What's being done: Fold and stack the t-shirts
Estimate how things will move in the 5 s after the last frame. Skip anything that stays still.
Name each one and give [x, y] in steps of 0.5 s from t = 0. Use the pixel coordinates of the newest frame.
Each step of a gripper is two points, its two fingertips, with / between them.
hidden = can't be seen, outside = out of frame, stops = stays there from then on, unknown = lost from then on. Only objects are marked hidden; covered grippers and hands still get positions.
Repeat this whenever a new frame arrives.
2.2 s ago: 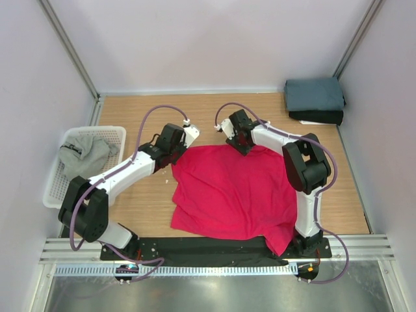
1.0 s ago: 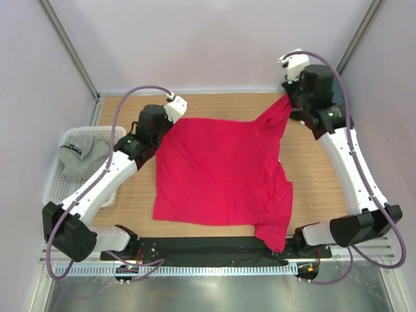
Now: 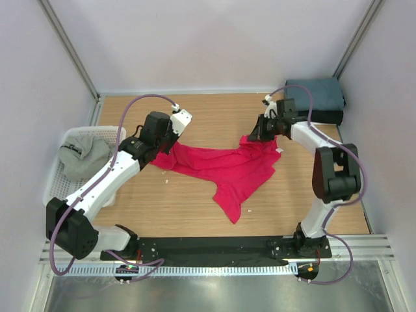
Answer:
robot's right gripper: [248, 140]/[248, 140] [238, 127]/[238, 127] [255, 120]/[255, 120] [290, 125]/[290, 125] [285, 125]/[308, 126] [286, 156]/[297, 139] [288, 142]/[301, 125] [268, 151]/[275, 136] [265, 158]/[272, 147] [260, 150]/[260, 150] [238, 142]/[244, 132]

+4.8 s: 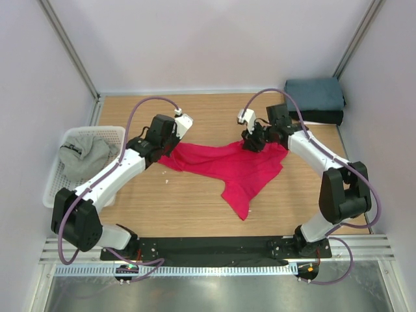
red t-shirt: [233, 168] [234, 167] [235, 166] [235, 166] [235, 166] [235, 166] [235, 166] [237, 155] [235, 163] [233, 169] [233, 169]
robot's left gripper: [167, 143]/[167, 143] [168, 143]/[168, 143] [168, 143]/[168, 143] [168, 143]/[168, 143] [168, 144]/[168, 144] [168, 144]/[168, 144] [167, 144]/[168, 144] [165, 135]/[165, 135] [164, 131]/[165, 131] [165, 132]/[165, 132] [166, 137]/[166, 137]
robot's right gripper: [243, 147]/[245, 143] [254, 148]/[261, 138] [270, 139]/[276, 136] [268, 152]/[271, 150] [267, 151]/[269, 149] [264, 149]/[266, 148] [264, 149]/[264, 149] [276, 117]/[276, 117] [249, 155]/[249, 155] [250, 150]/[260, 132] [253, 144]/[261, 125]

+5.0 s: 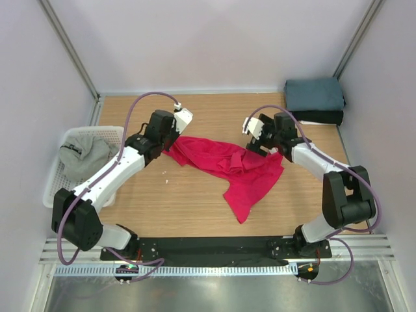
robot's right gripper: [254, 146]/[262, 126] [248, 85]/[260, 79] [252, 89]/[250, 94] [215, 160]/[226, 142] [238, 175]/[246, 158] [240, 158]/[244, 138] [253, 182]/[252, 165] [248, 182]/[247, 166] [245, 173]/[245, 158] [237, 151]/[241, 137] [241, 137]/[247, 122]

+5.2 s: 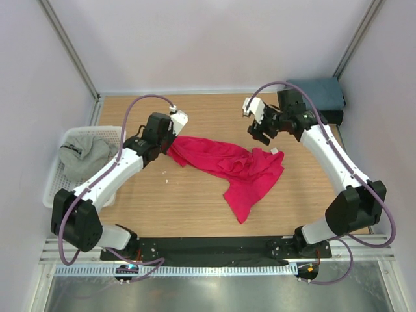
robot's right gripper: [253, 138]/[258, 123] [253, 176]/[254, 161] [248, 169]/[250, 155] [242, 164]/[244, 152] [240, 157]/[241, 153] [238, 146]/[239, 141] [249, 161]/[250, 151] [245, 176]/[244, 167] [244, 171]/[243, 163] [244, 165]/[243, 157] [243, 164]/[242, 156]

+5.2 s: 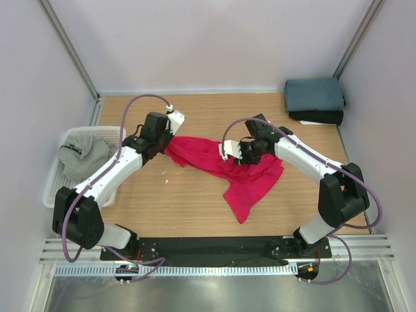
red t-shirt: [233, 169] [232, 167] [227, 154] [221, 132] [221, 122] [227, 112] [238, 105] [236, 131] [221, 147] [224, 125] [232, 106]
robot's left gripper: [160, 141]/[160, 141] [159, 141]/[160, 141] [148, 118]/[148, 118] [130, 81]/[130, 81] [129, 96]/[129, 96] [125, 85]/[125, 85] [104, 67]/[105, 67] [117, 74]/[117, 74] [146, 111]/[146, 111] [138, 85]/[138, 85] [99, 79]/[99, 79]
robot's right gripper: [243, 163]/[241, 157] [240, 152]/[240, 152] [263, 97]/[263, 97] [286, 66]/[286, 66] [310, 72]/[310, 72] [338, 49]/[338, 49] [406, 21]/[406, 21] [363, 35]/[363, 35] [294, 95]/[294, 95] [310, 59]/[310, 59] [371, 44]/[371, 44]

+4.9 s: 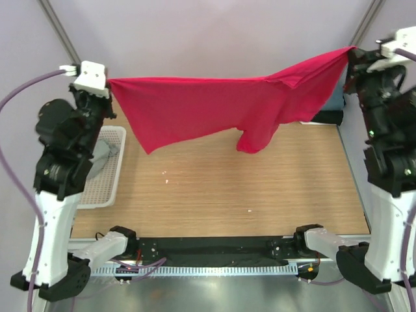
red t-shirt: [229, 101] [240, 123] [218, 174] [212, 161] [210, 156] [209, 151] [208, 152] [207, 156] [208, 163] stops
robot's left gripper: [108, 81]/[108, 81] [87, 67]/[87, 67] [143, 105]/[143, 105] [151, 113]/[151, 113] [149, 107]/[149, 107] [142, 111]/[143, 111] [139, 110]/[139, 110] [136, 116]/[136, 116] [136, 130]/[136, 130] [136, 134]/[137, 135] [123, 127]/[141, 131]
robot's right gripper: [354, 47]/[354, 47] [411, 28]/[411, 28] [294, 94]/[294, 94] [281, 106]/[281, 106] [275, 98]/[275, 98] [271, 87]/[271, 87] [272, 94]/[272, 94] [278, 99]/[278, 99] [274, 126]/[274, 126] [271, 130]/[271, 130] [269, 125]/[278, 121]

